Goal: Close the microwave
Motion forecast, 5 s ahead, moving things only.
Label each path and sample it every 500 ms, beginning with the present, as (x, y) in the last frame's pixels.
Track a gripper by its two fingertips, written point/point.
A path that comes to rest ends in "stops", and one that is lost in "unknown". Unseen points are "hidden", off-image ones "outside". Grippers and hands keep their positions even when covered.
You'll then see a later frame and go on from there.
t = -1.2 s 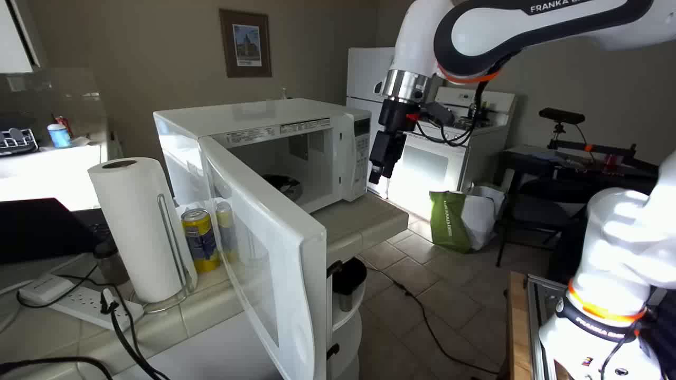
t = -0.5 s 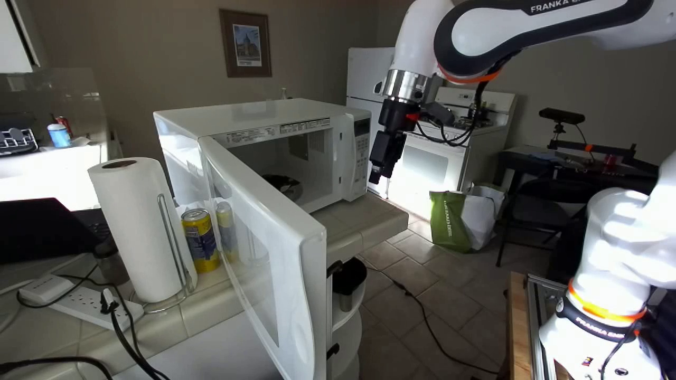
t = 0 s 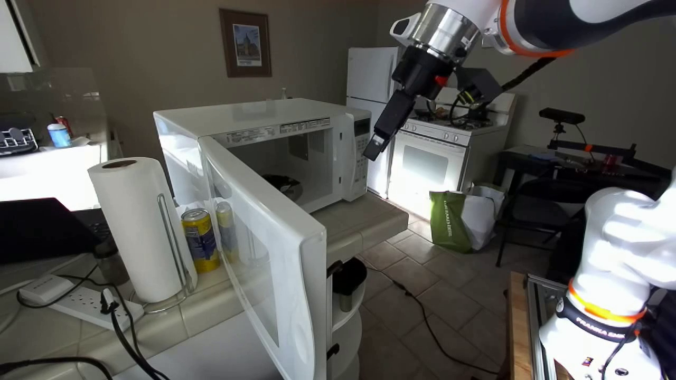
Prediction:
white microwave door: (266, 260) (266, 260) (266, 260) (266, 260) (264, 260) (263, 261) (267, 259) (289, 244) (305, 225) (307, 210) (300, 199)
gripper: (377, 151)/(370, 160) (344, 108)/(343, 118) (290, 149)/(290, 150) (274, 189)/(274, 190) (268, 205)/(268, 205) (259, 214)/(259, 215) (262, 225)/(262, 226) (290, 208)/(290, 208) (320, 188)/(320, 188) (333, 169)/(332, 170) (338, 170)/(338, 170)

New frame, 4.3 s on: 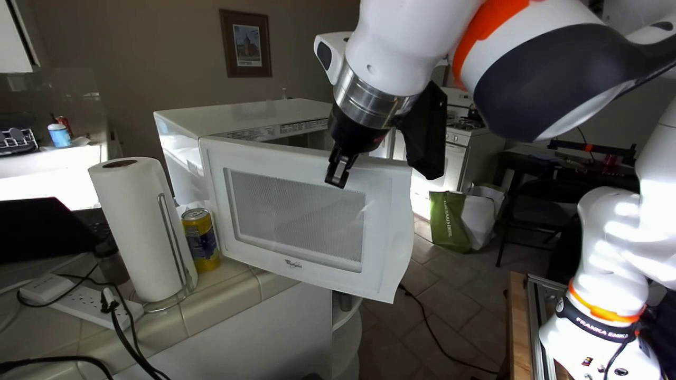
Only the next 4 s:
white microwave door: (311, 215) (304, 204) (296, 193) (288, 186) (283, 183) stops
gripper: (330, 178)/(330, 178) (336, 168)/(336, 168) (336, 170)/(336, 170) (330, 160)/(329, 160) (321, 151)/(321, 151) (323, 152)/(323, 152) (348, 155)/(348, 155) (373, 151)/(371, 160) (399, 137)/(404, 148)

